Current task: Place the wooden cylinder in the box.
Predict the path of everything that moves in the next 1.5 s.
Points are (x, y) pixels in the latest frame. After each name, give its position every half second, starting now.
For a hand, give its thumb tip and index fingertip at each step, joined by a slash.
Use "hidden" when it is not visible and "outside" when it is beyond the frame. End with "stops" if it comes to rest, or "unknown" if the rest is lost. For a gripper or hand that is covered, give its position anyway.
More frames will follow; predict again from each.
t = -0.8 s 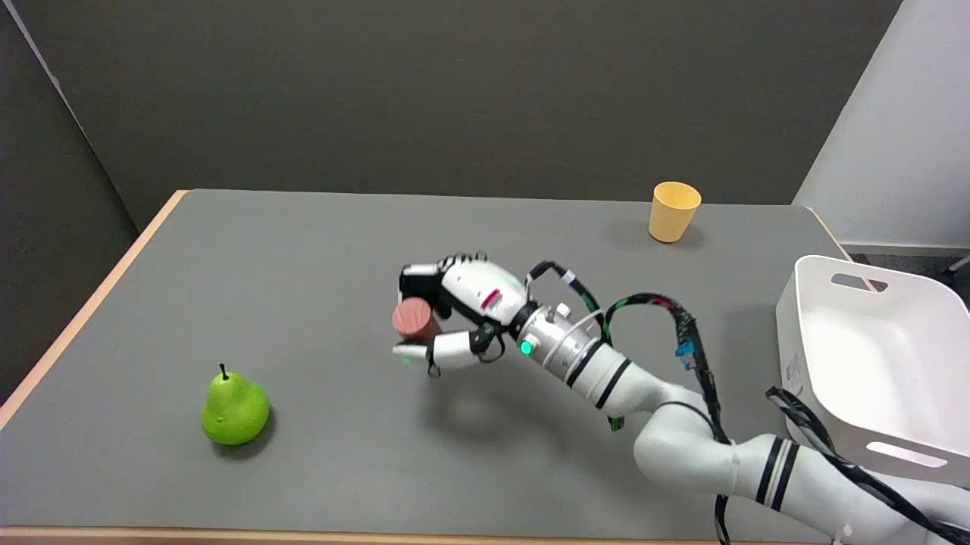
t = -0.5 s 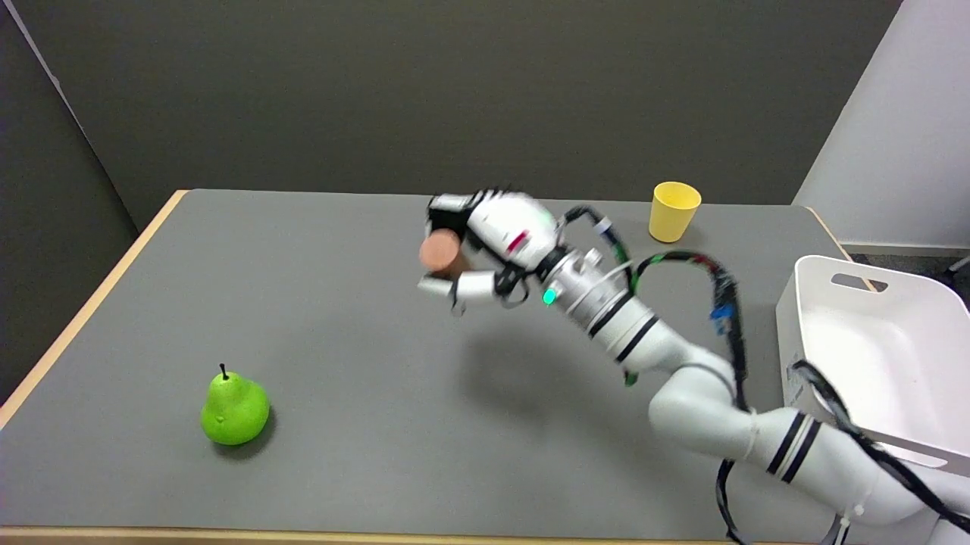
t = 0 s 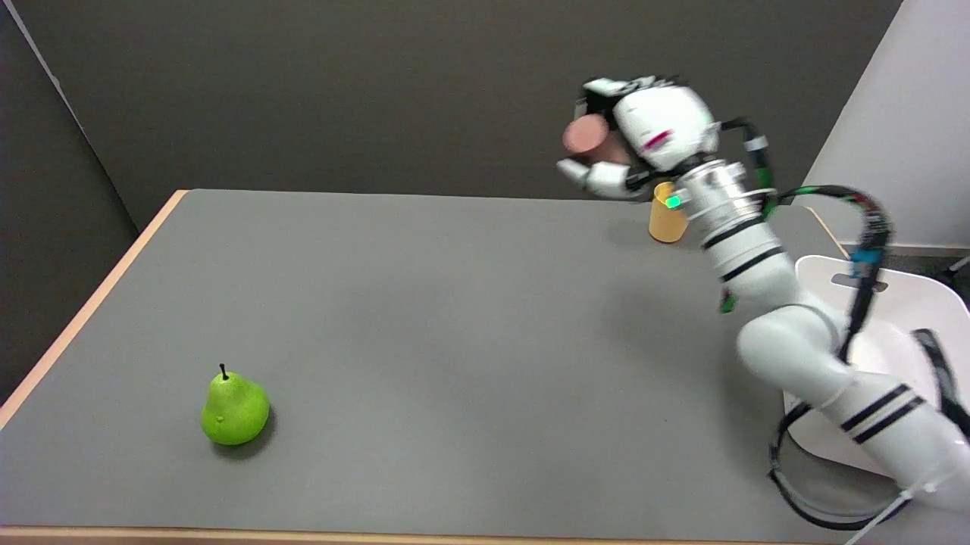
wooden cylinder: (597, 144) (773, 127) (879, 191) (884, 269)
robot hand: (559, 165)/(580, 111) (729, 144)/(762, 92) (832, 200)/(879, 156) (838, 277)/(884, 238)

